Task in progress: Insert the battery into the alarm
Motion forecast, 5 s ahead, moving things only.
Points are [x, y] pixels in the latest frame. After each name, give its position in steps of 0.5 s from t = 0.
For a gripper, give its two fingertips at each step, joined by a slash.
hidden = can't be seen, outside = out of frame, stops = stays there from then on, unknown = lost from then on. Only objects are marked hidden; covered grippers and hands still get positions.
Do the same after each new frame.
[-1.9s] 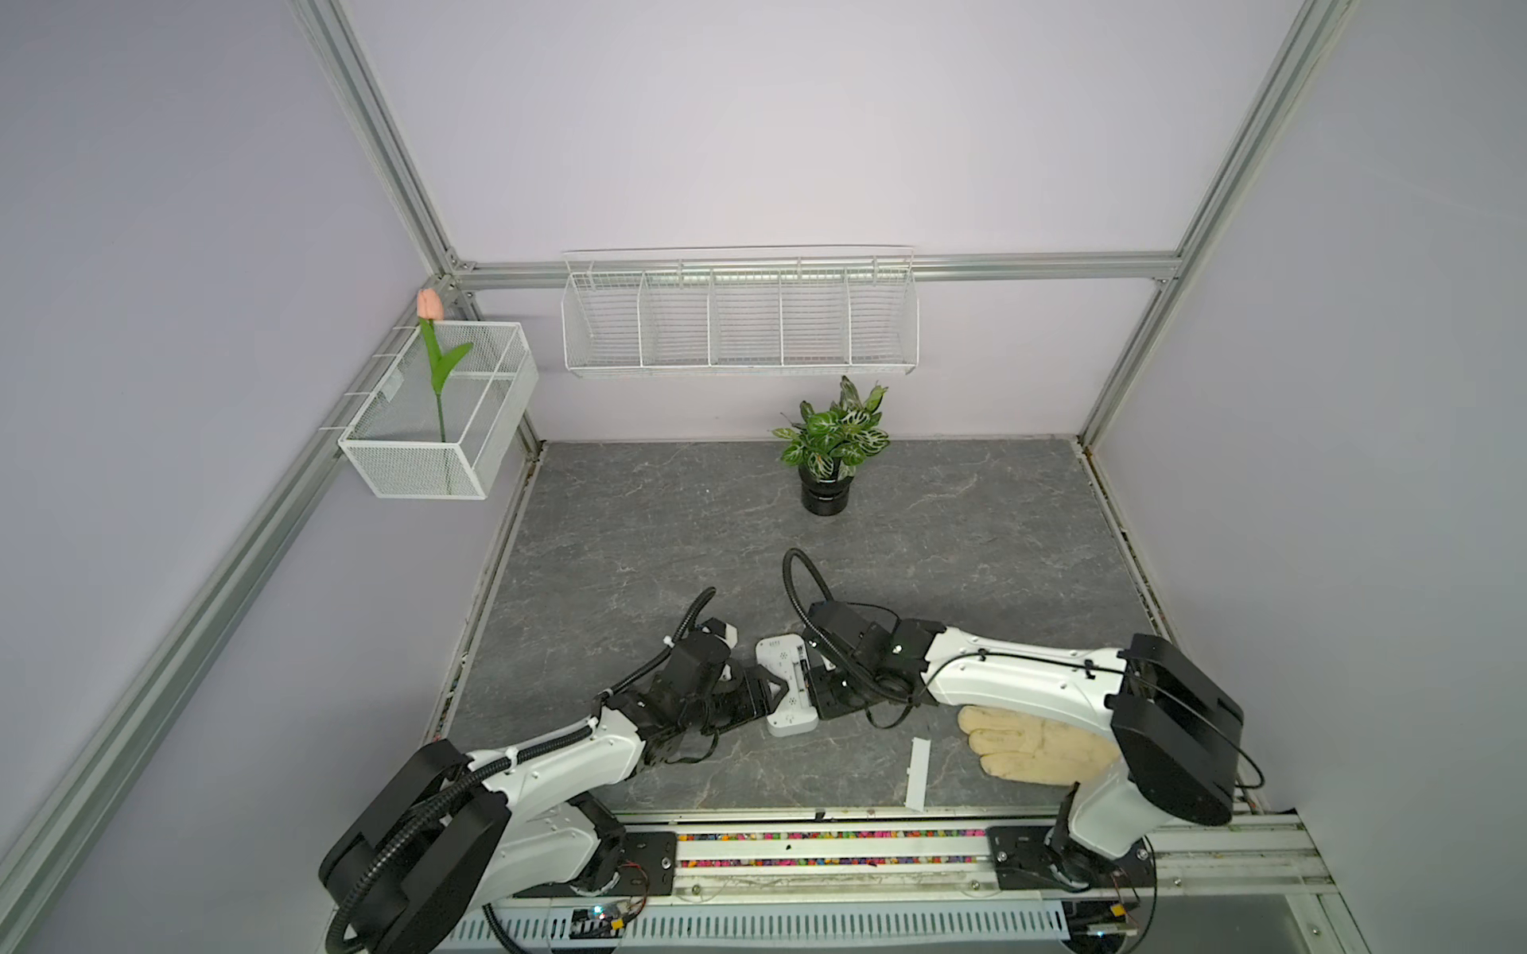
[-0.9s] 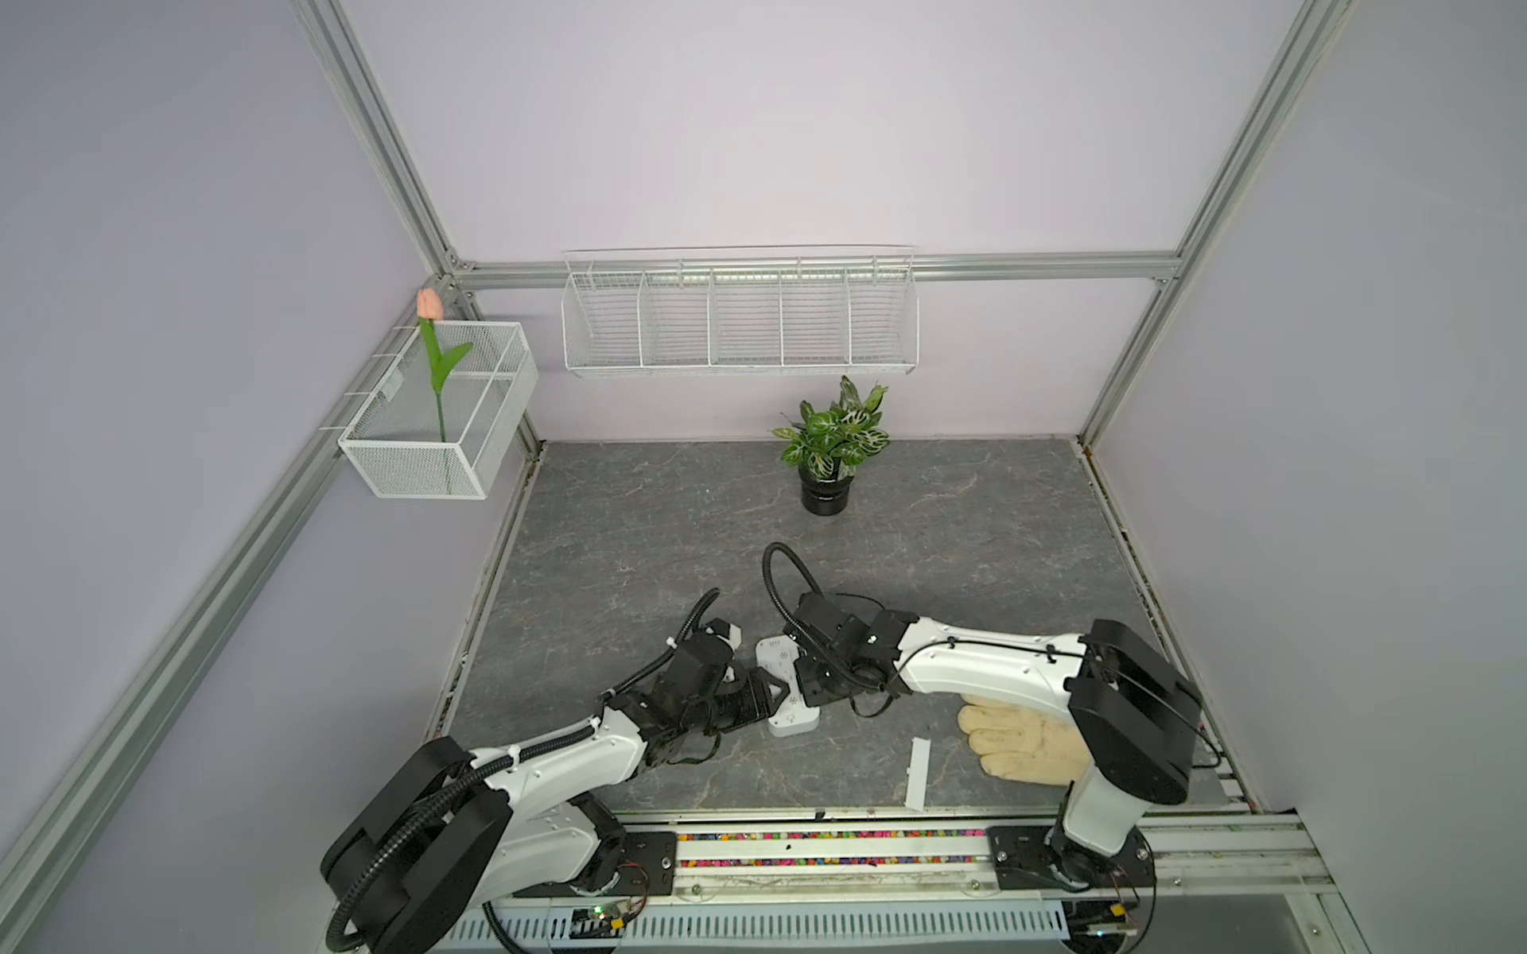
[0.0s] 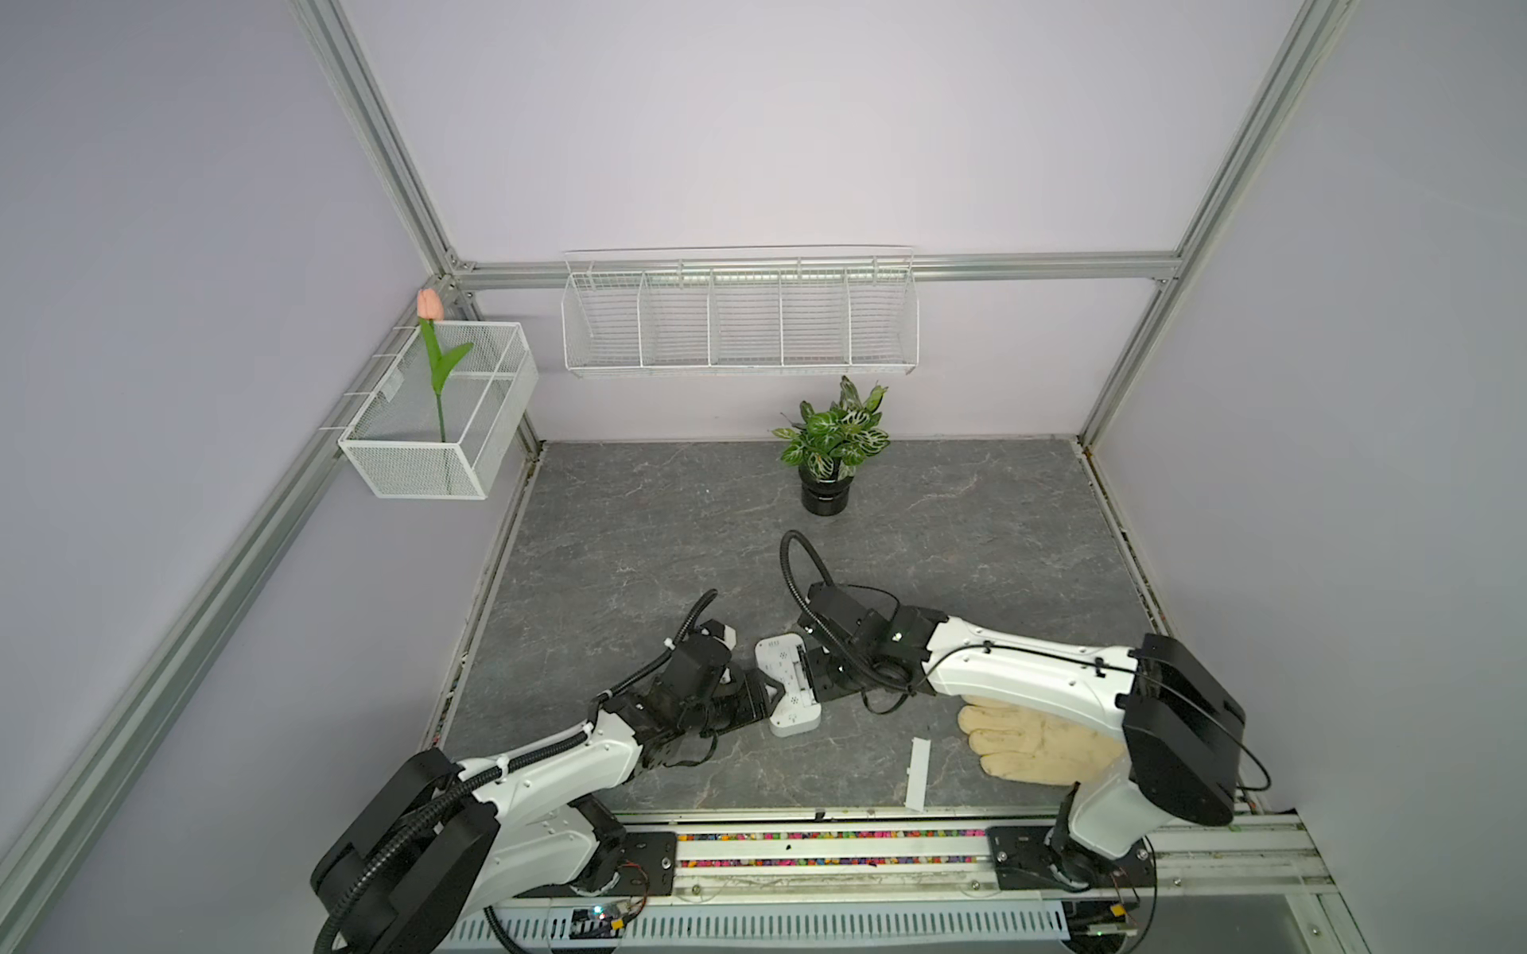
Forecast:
robot's right gripper: [808, 671]/[823, 666] [868, 633]/[884, 633] [862, 643]/[875, 642] [864, 644]/[875, 643] [868, 646]/[876, 646] [876, 649]/[881, 649] [807, 693]/[812, 692] stops

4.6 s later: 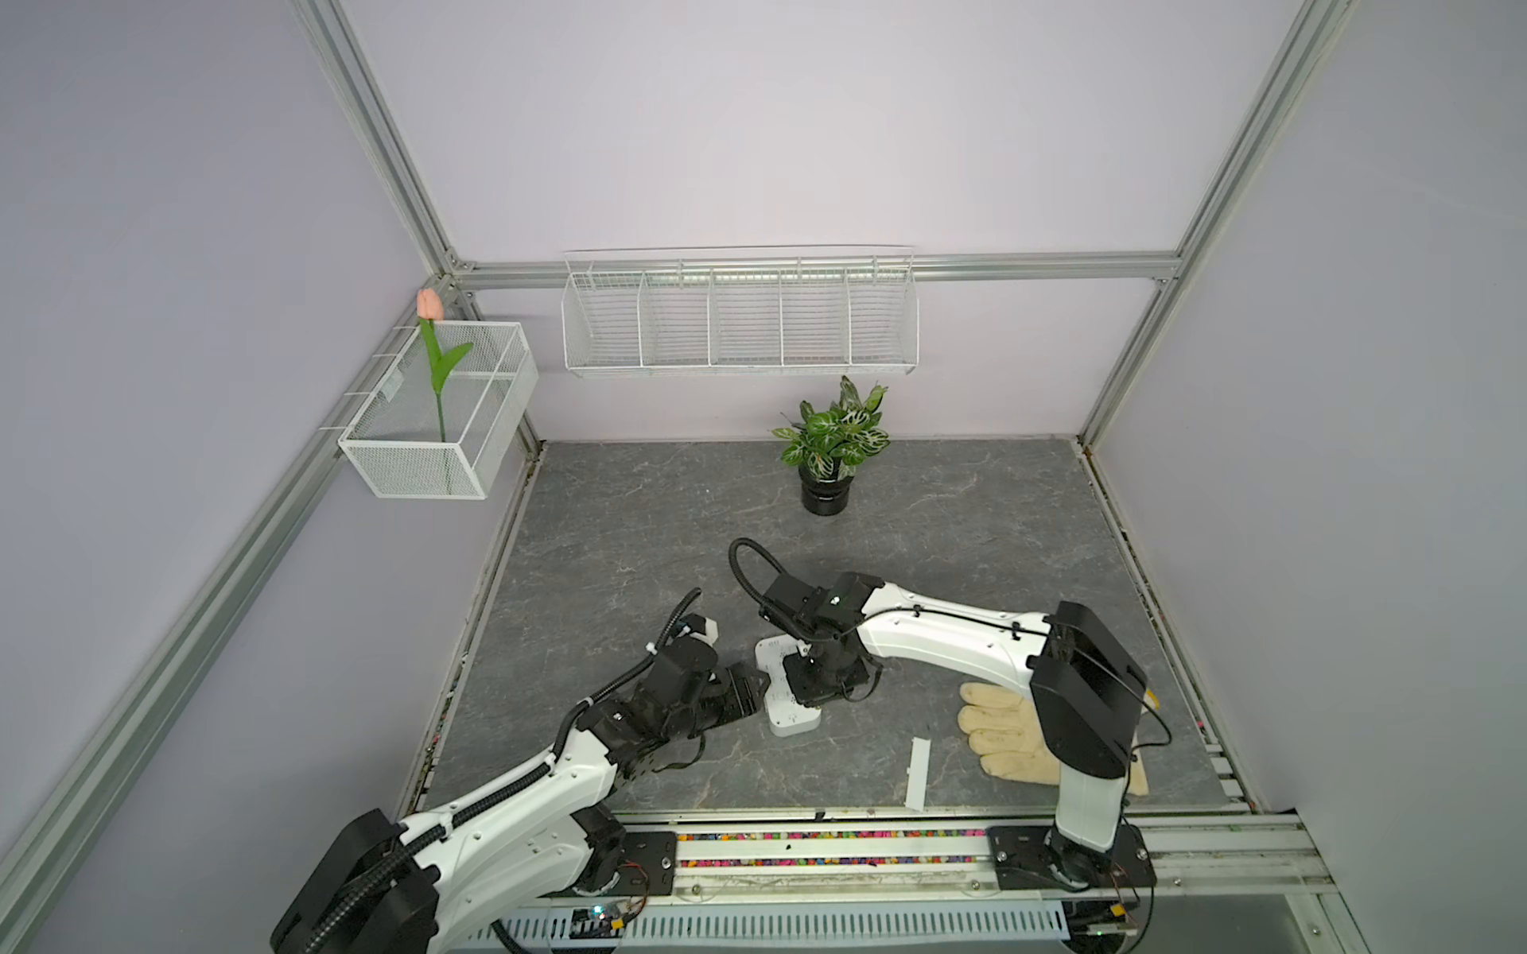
robot's left gripper: [738, 691]/[768, 679] [739, 691]/[769, 679] [756, 695]/[788, 685] [763, 701]/[791, 692] [763, 704]/[790, 696] [764, 706]/[791, 698] [763, 708]/[790, 700] [774, 712]/[800, 705] [788, 714]/[814, 707] [713, 655]/[738, 638] [751, 643]/[770, 630]
robot's right gripper: [806, 695]/[816, 691] [801, 694]/[820, 688] [817, 694]/[831, 690] [808, 696]/[820, 693] [808, 703]/[818, 700] [808, 701]/[816, 699] [803, 696]/[809, 694] [820, 702]/[826, 701] [839, 693]/[845, 691] stops

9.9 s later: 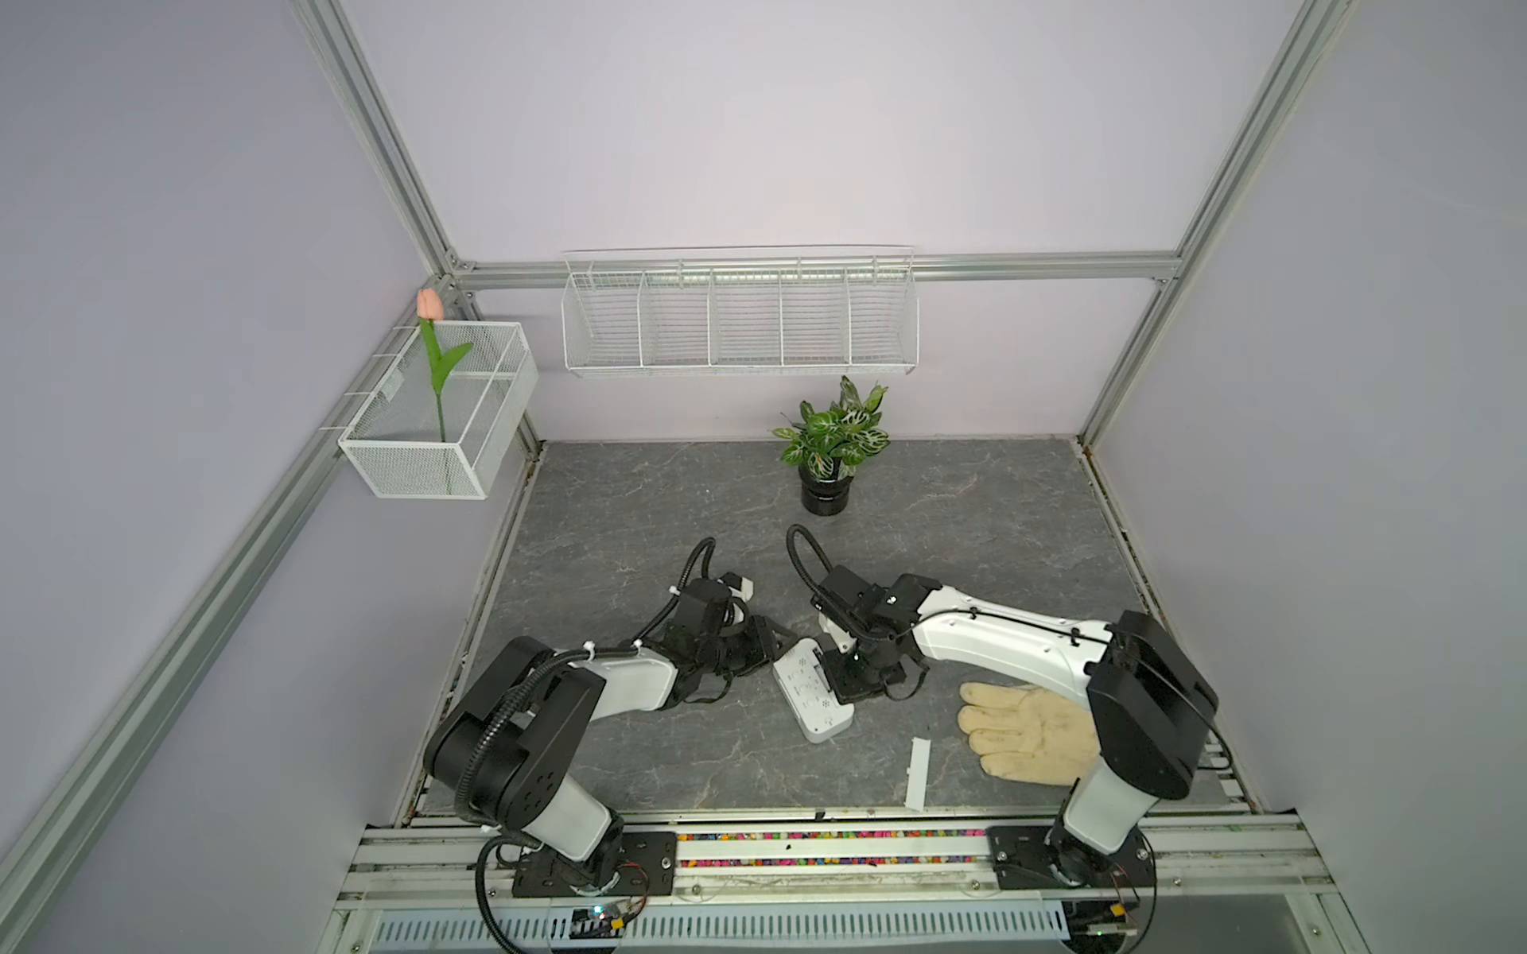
robot's left gripper: [784, 650]/[798, 642] [784, 650]/[798, 642] [784, 652]/[799, 644] [787, 652]/[804, 644] [759, 611]/[787, 597] [755, 676]/[786, 660] [763, 683]/[793, 668] [767, 685]/[797, 670] [755, 662]/[787, 646] stops
robot's right gripper: [837, 691]/[842, 690] [837, 688]/[841, 687] [826, 669]/[827, 668] [831, 665]/[836, 663] [844, 669]/[858, 665] [842, 691]/[852, 688] [845, 691]/[851, 690] [844, 691]/[850, 690] [854, 621]/[875, 620] [845, 633]/[861, 632] [843, 624]/[860, 623]

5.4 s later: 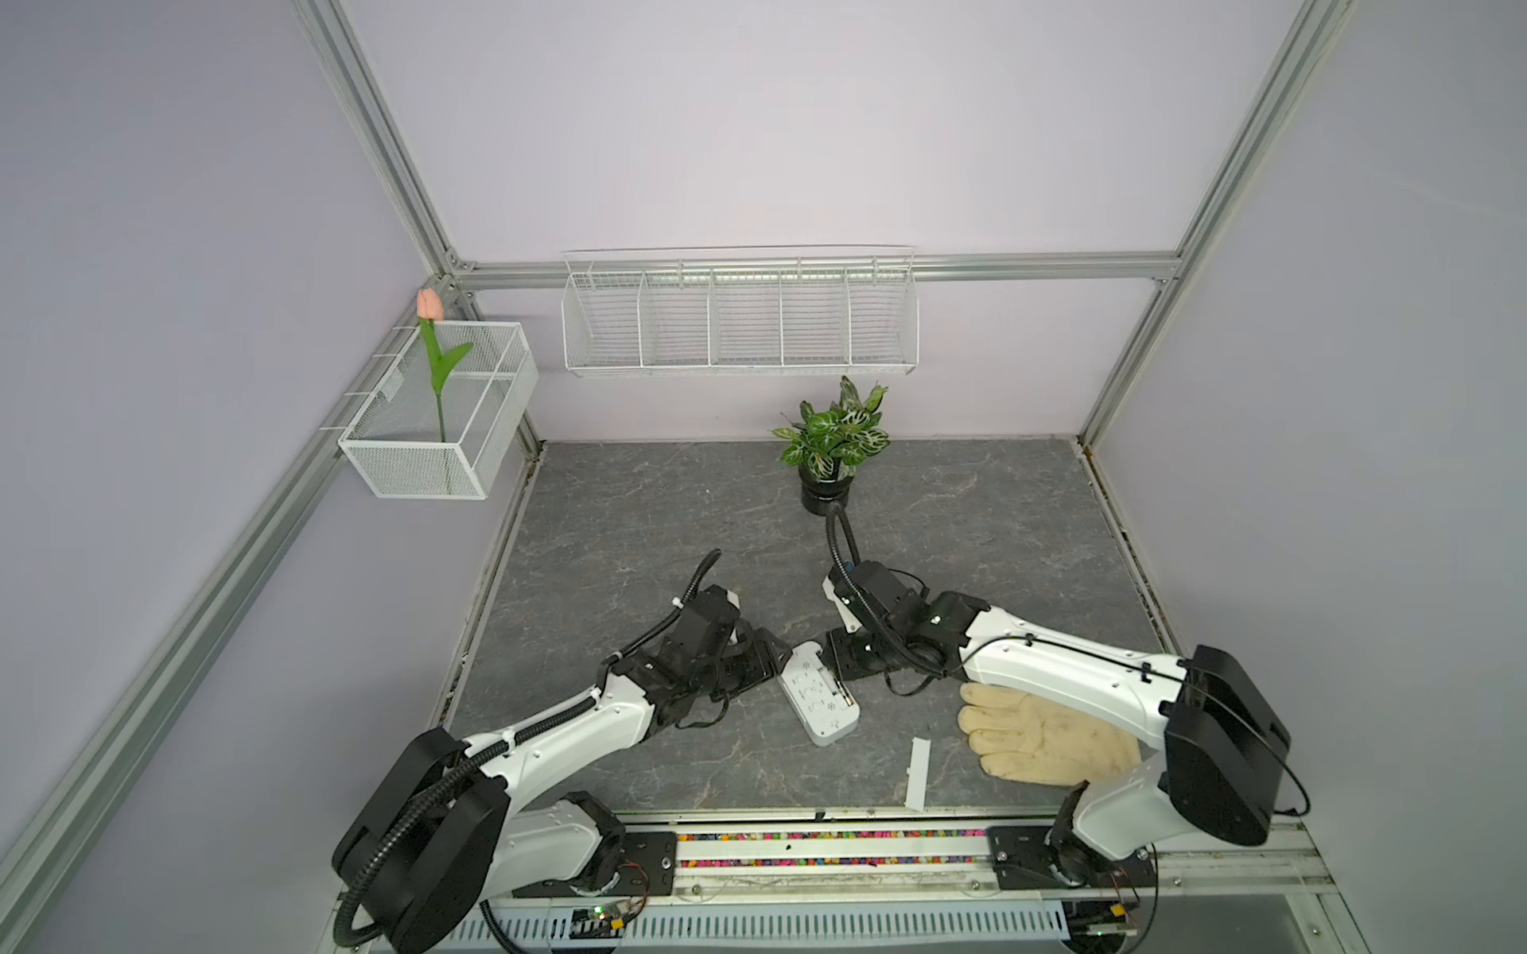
robot's left gripper: [761, 667]/[790, 652] [761, 669]/[790, 653] [762, 669]/[790, 654] [762, 669]/[790, 654] [758, 675]/[783, 660] [734, 666]/[753, 645] [731, 667]/[749, 646] [735, 672]/[753, 651] stops
robot's right gripper: [821, 653]/[835, 650] [828, 664]/[839, 661] [826, 668]/[835, 666] [826, 670]/[831, 669] [827, 671]/[831, 669] [832, 671]/[836, 668] [830, 676]/[835, 673] [831, 686]/[837, 683] [826, 690]/[836, 685] [842, 664]/[856, 660] [849, 644]/[866, 643]

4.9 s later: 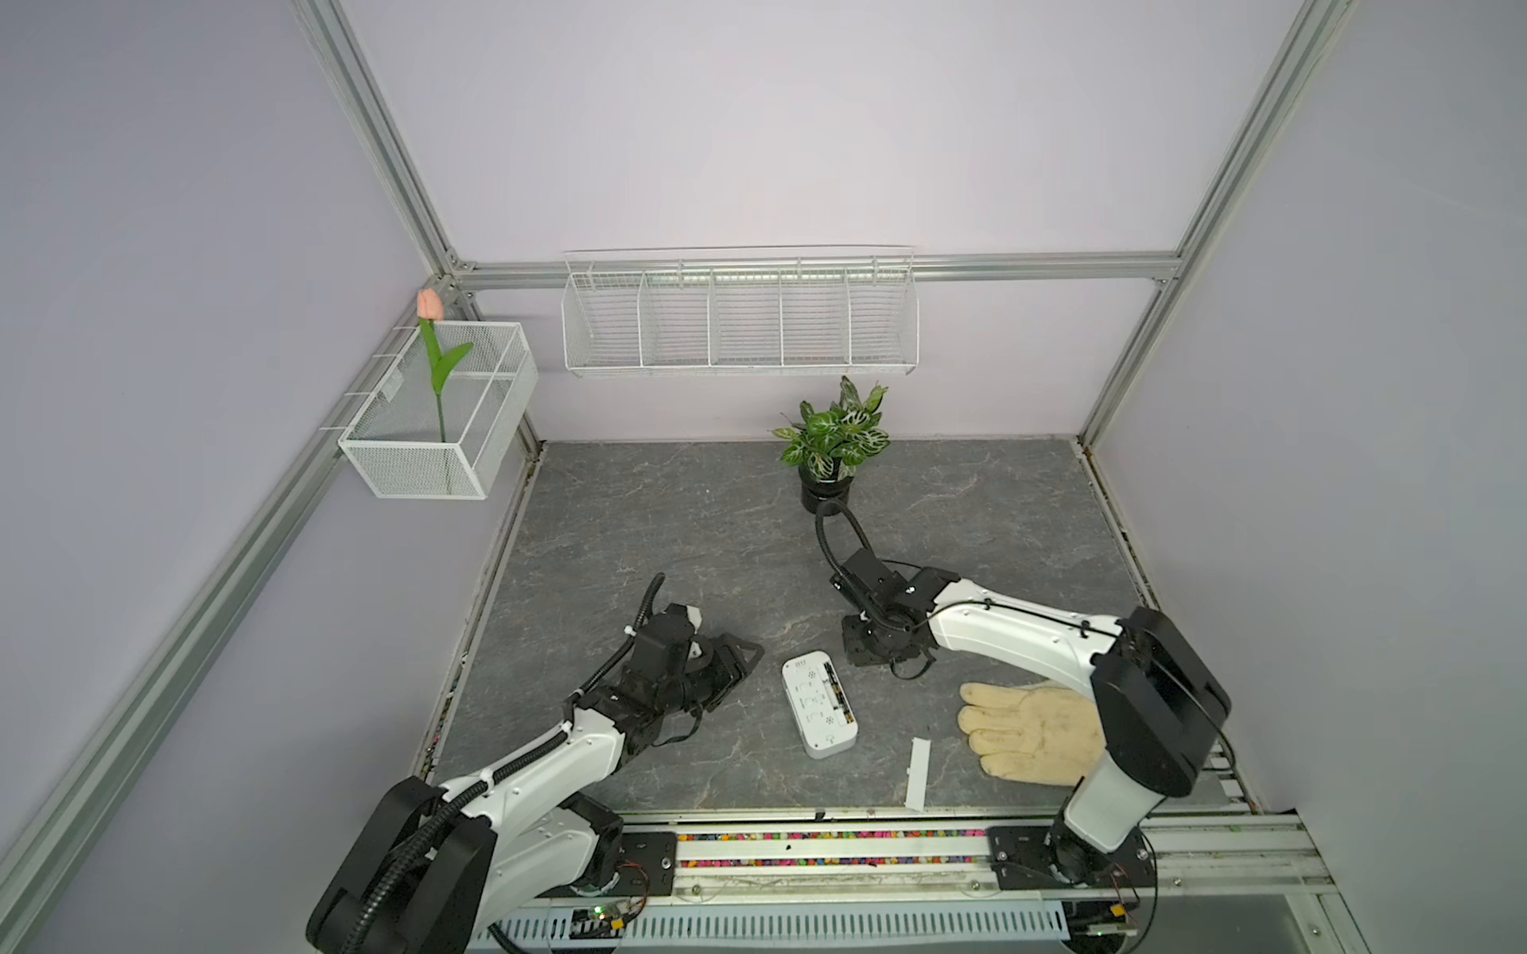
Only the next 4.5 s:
robot's left gripper: [741, 673]/[762, 651] [740, 672]/[762, 651] [739, 674]/[762, 653] [762, 676]/[786, 656] [790, 666]/[815, 648] [798, 651]/[822, 635] [781, 662]/[806, 645] stops
robot's right gripper: [853, 644]/[870, 642] [844, 636]/[857, 635] [848, 645]/[857, 643] [849, 645]/[853, 644] [858, 641]/[863, 640] [845, 666]/[849, 666] [831, 694]/[837, 693] stops

